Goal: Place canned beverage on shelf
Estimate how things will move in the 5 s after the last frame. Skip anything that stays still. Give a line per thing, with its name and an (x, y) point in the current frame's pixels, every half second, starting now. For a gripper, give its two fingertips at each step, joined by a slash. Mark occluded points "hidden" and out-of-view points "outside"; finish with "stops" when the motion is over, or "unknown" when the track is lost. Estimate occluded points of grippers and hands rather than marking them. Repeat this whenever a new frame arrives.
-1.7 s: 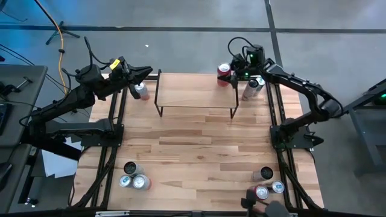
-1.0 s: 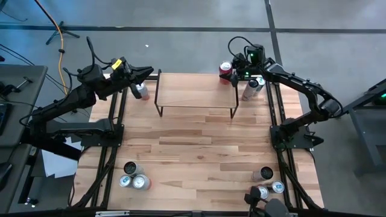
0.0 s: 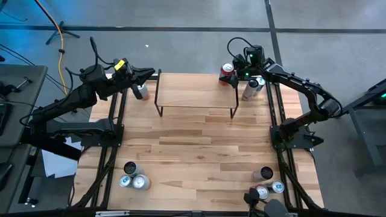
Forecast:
robot's right gripper: (219, 79)/(223, 69) (225, 79)/(229, 68) (233, 82)/(238, 70) (228, 86)/(232, 81) (220, 91)/(232, 88) (219, 84)/(234, 84) (218, 73)/(234, 72) (221, 69)/(236, 69) stops

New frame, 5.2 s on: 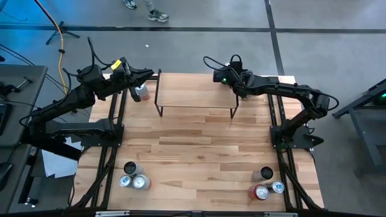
robot's right gripper: (220, 69)/(235, 69) (219, 71)/(230, 70) (213, 78)/(220, 71) (219, 79)/(223, 71) (219, 80)/(222, 71) (219, 79)/(223, 69) (219, 79)/(224, 68) (221, 80)/(226, 68) (229, 79)/(233, 66) (233, 64)/(241, 52) (229, 78)/(234, 70)

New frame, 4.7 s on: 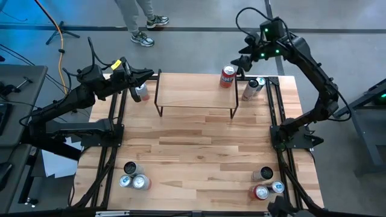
robot's right gripper: (231, 63)/(238, 54) (226, 93)/(230, 83) (228, 109)/(232, 96) (236, 101)/(236, 99) (228, 96)/(228, 96) (225, 89)/(225, 89) (225, 84)/(225, 84) (228, 79)/(228, 79) (223, 86)/(223, 86) (219, 114)/(219, 114) (215, 126)/(214, 117)

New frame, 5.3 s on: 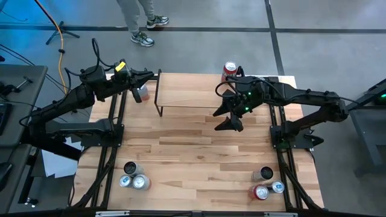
red soda can: (259, 192) (259, 192) (259, 192) (259, 192) (259, 192) (257, 192) (256, 193) (256, 192) (254, 197) (252, 204) (226, 162)
robot's right gripper: (215, 129)/(213, 117) (236, 159)/(233, 147) (254, 191)/(256, 176) (258, 214)/(262, 197) (261, 204)/(269, 189) (257, 202)/(266, 187) (255, 202)/(264, 188) (254, 200)/(263, 188) (256, 198)/(264, 189) (255, 209)/(260, 197) (232, 167)/(236, 154)

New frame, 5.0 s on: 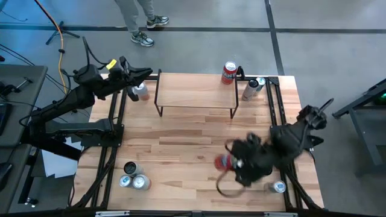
red soda can: (226, 162) (213, 108) (217, 90) (213, 93) (213, 95) stops
robot's left gripper: (152, 69)/(152, 69) (168, 75)/(170, 83) (191, 81)/(194, 90) (196, 80)/(197, 89) (198, 82)/(199, 91) (199, 85)/(201, 93) (198, 81)/(199, 89) (191, 80)/(193, 88) (182, 71)/(185, 79) (178, 66)/(181, 72) (176, 68)/(179, 74)
robot's right gripper: (232, 167)/(236, 154) (218, 114)/(223, 102) (220, 94)/(225, 84) (214, 95)/(221, 87) (213, 97)/(220, 89) (213, 96)/(221, 87) (213, 95)/(222, 86) (219, 86)/(229, 78) (226, 97)/(236, 89) (205, 108)/(217, 101) (211, 108)/(224, 99)

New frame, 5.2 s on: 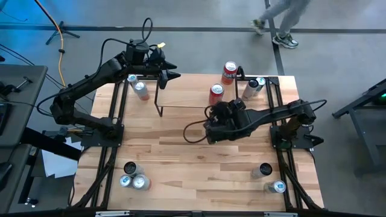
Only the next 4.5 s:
red soda can: (216, 95) (216, 95) (216, 95) (216, 95) (216, 95) (216, 95) (216, 95) (217, 93) (218, 92) (202, 93)
robot's left gripper: (176, 68)/(179, 74) (176, 68)/(179, 74) (176, 68)/(179, 74) (176, 67)/(179, 73) (176, 67)/(179, 73) (176, 67)/(179, 74) (176, 67)/(179, 74) (176, 67)/(179, 74) (176, 68)/(179, 75) (163, 63)/(165, 71)
robot's right gripper: (211, 111)/(223, 102) (208, 114)/(220, 105) (224, 115)/(239, 106) (223, 115)/(236, 111) (208, 111)/(222, 104) (211, 99)/(227, 96) (212, 94)/(228, 93) (211, 89)/(227, 87) (213, 88)/(225, 86) (197, 94)/(205, 85)

